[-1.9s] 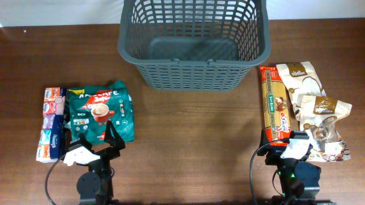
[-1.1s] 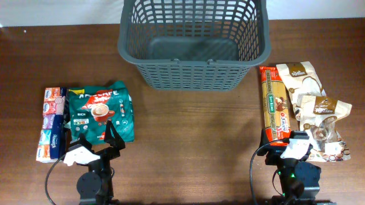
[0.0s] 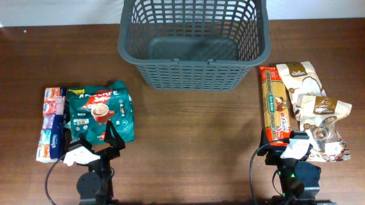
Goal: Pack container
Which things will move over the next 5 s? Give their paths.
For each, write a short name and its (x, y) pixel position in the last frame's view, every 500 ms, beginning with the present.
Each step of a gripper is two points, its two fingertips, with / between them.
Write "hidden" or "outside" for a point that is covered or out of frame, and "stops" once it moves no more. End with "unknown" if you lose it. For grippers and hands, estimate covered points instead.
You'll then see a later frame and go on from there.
robot's left gripper: (84, 133)/(108, 122) (91, 130)/(116, 122) (70, 114)/(103, 110) (45, 122)/(97, 133) (34, 137)/(87, 139) outside/(51, 137) (50, 144)/(93, 138) (78, 108)/(111, 102) (84, 107)/(114, 102) (117, 98)/(145, 89) (120, 109)/(147, 103)
robot's right gripper: (264, 130)/(294, 132) (260, 128)/(290, 126) (275, 147)/(313, 136) (309, 161)/(358, 156) (319, 109)/outside (339, 100)/outside (334, 99)/outside (333, 103)/outside stops

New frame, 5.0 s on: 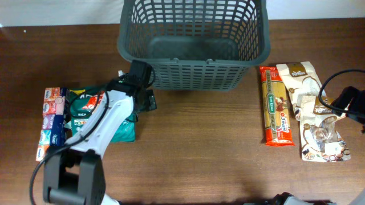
green Nescafe coffee bag: (102, 115) (102, 115) (99, 116) (98, 117) (98, 115) (105, 103) (126, 64) (147, 26) (169, 30) (177, 50) (177, 50)
Kleenex tissue multipack: (52, 125) (52, 125) (49, 125) (45, 125) (35, 126) stops
robot's left gripper: (120, 109)/(147, 103) (117, 115)/(143, 112) (107, 116)/(132, 114) (103, 119)/(128, 116) (111, 119)/(112, 119) (107, 105)/(108, 104) (59, 79)/(60, 79) (137, 14)/(138, 14) (164, 30)/(169, 31) (142, 13)/(166, 17) (56, 73)/(81, 66)

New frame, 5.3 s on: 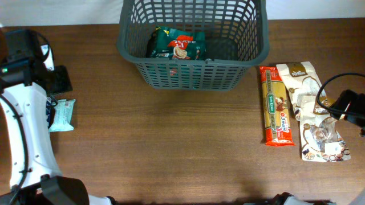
Kleenex tissue multipack: (35, 126) (35, 126) (33, 123) (30, 120) (86, 73) (157, 14) (192, 30) (210, 54) stops
robot's left gripper: (48, 88)/(66, 84) (22, 112)/(47, 106) (19, 137)/(48, 133) (30, 134)/(33, 133) (23, 32)/(30, 33) outside (181, 22)/(189, 32) outside (40, 65)/(70, 60) (64, 113)/(90, 109) (58, 111)/(84, 111)

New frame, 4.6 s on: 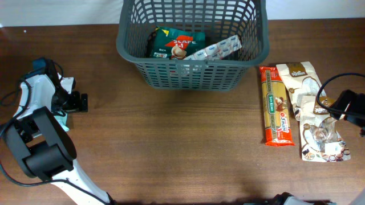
small light teal packet: (62, 116) (61, 117) (60, 118) (59, 107) (57, 49) hidden hidden (204, 37) (206, 38) stops
robot's left gripper: (61, 113)/(88, 110) (55, 108)/(82, 107) (45, 110)/(72, 103) (55, 124)/(79, 115) (67, 113)/(67, 112) outside outside (194, 8)/(209, 29) outside outside/(41, 51) (16, 94)/(48, 79)
robot's right gripper: (330, 110)/(364, 128) (330, 110)/(364, 128) (330, 110)/(364, 128) (330, 110)/(364, 128) (330, 110)/(364, 128) (330, 110)/(364, 128) (330, 110)/(364, 128) (330, 110)/(364, 128) (330, 110)/(364, 128) (330, 110)/(364, 128) (335, 98)/outside

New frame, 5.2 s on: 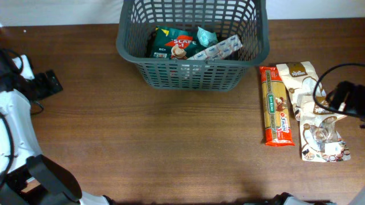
beige and brown pouch with clear window: (325, 129) (325, 129) (325, 129) (325, 129) (325, 127) (325, 126) (335, 83) (320, 6) (200, 22) (176, 39) (176, 39)
robot's right gripper: (329, 97)/(363, 110) (331, 88)/outside (315, 111)/(345, 112) (323, 124)/(353, 123) (314, 127)/(341, 127) (322, 124)/(325, 124) (349, 85)/(352, 86) outside (191, 7)/outside (201, 1)/outside (328, 22)/outside

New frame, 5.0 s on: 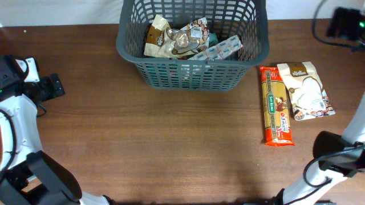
beige and brown pouch: (305, 91) (305, 91) (305, 91) (305, 88) (304, 83) (326, 32) (250, 4) (203, 23) (185, 38) stops
robot's left gripper: (29, 94)/(59, 85) (29, 94)/(59, 85) (29, 94)/(59, 85) (30, 96)/(60, 87) (30, 96)/(60, 87) (30, 96)/(60, 87) (30, 96)/(60, 87) (31, 95)/(60, 87) (31, 93)/(60, 85) (22, 98)/(52, 88) (22, 98)/(52, 88)
robot's right gripper: (328, 22)/outside (312, 81)/(341, 81) (303, 90)/(329, 86) (297, 95)/(319, 91) (306, 89)/(307, 89) (317, 60)/(317, 60) outside (197, 28)/(205, 23) (229, 15)/(257, 3) (342, 47)/outside (298, 114)/(320, 125)

